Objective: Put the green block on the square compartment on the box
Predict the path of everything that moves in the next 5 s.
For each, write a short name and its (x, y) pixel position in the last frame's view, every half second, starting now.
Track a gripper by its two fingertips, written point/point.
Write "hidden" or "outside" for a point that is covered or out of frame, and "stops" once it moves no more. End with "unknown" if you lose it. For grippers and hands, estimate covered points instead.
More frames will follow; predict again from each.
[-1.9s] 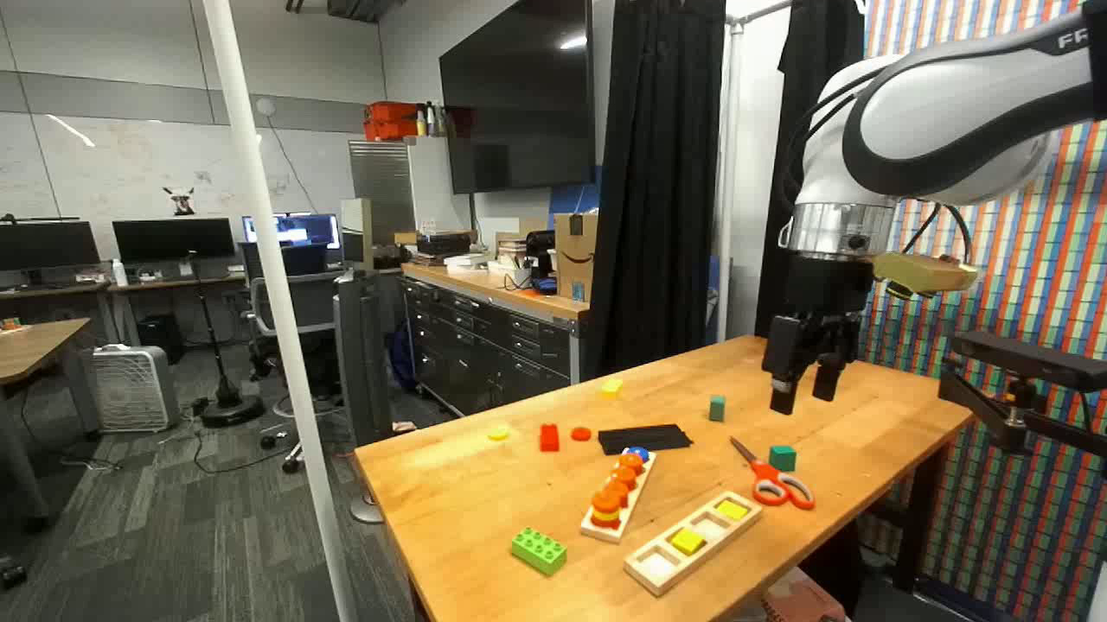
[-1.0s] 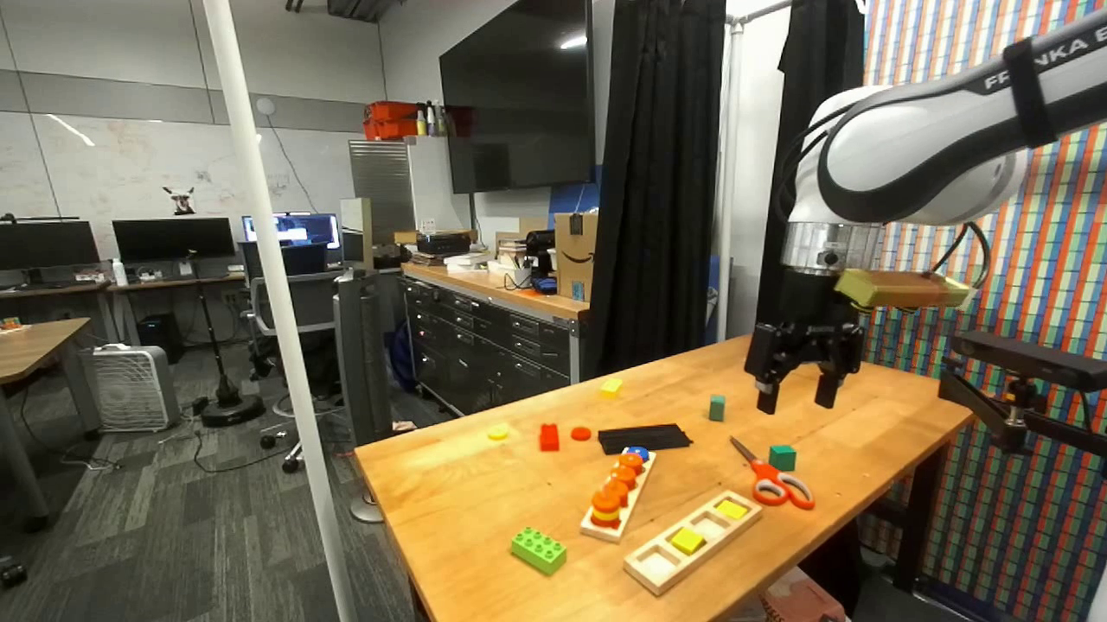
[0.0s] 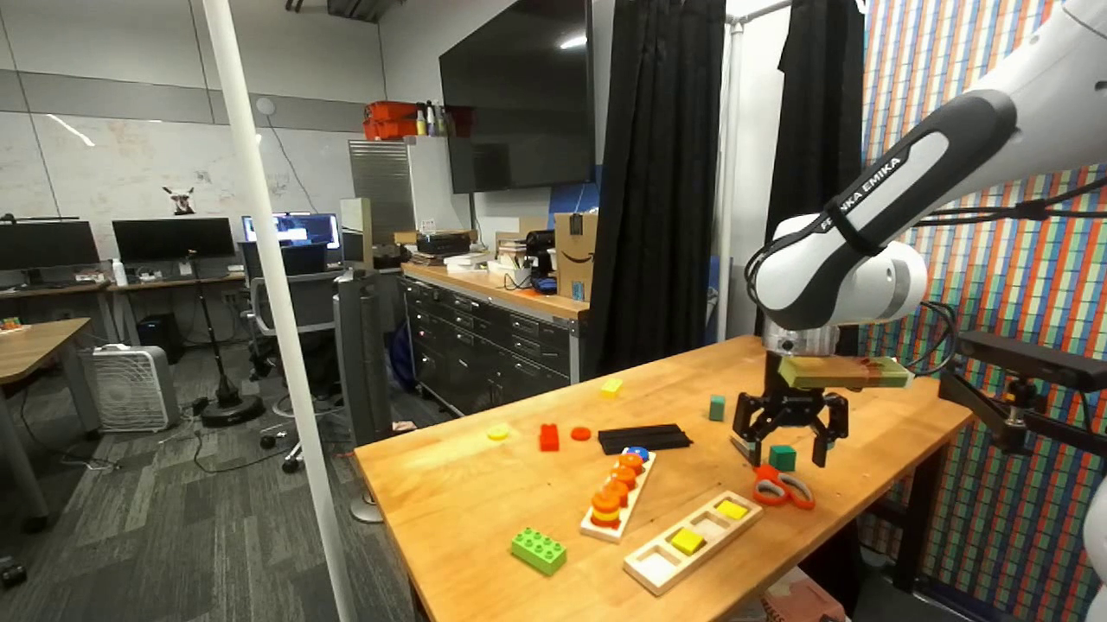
dark green block: (782, 458) (782, 458) (782, 458) (782, 458) (782, 458) (782, 458) (778, 458) (777, 448) (751, 422) (730, 431) (713, 454)
gripper: (817, 464)/(758, 465) (827, 464)/(768, 463) (825, 451)/(768, 448) (810, 451)/(759, 447) (805, 455)/(759, 451) (805, 459)/(761, 455) (793, 464)/(772, 463) (795, 457)/(774, 457) (770, 418)/(748, 422) (735, 421)/(713, 427) (725, 450)/(704, 456)

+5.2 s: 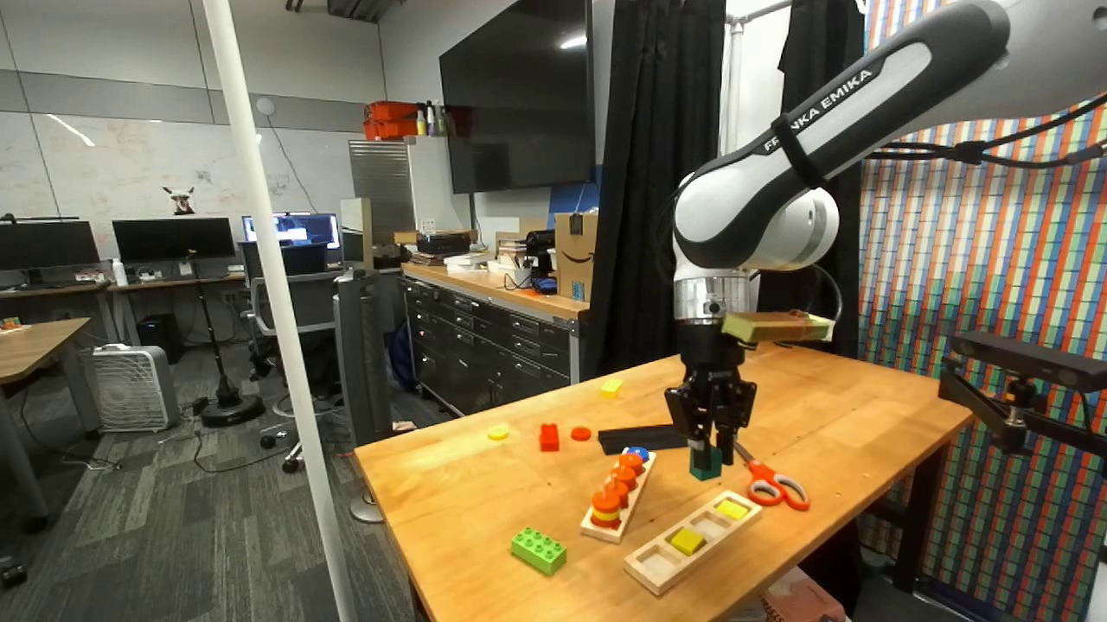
dark green block: (706, 463) (710, 484) (713, 506) (712, 514) stops
gripper: (725, 462)/(705, 467) (727, 486)/(708, 491) (734, 508)/(715, 513) (732, 514)/(713, 520) (728, 513)/(710, 519) (726, 512)/(708, 517) (733, 508)/(701, 517) (737, 478)/(689, 490) (751, 406)/(690, 418) (780, 372)/(705, 385) (807, 376)/(744, 398)

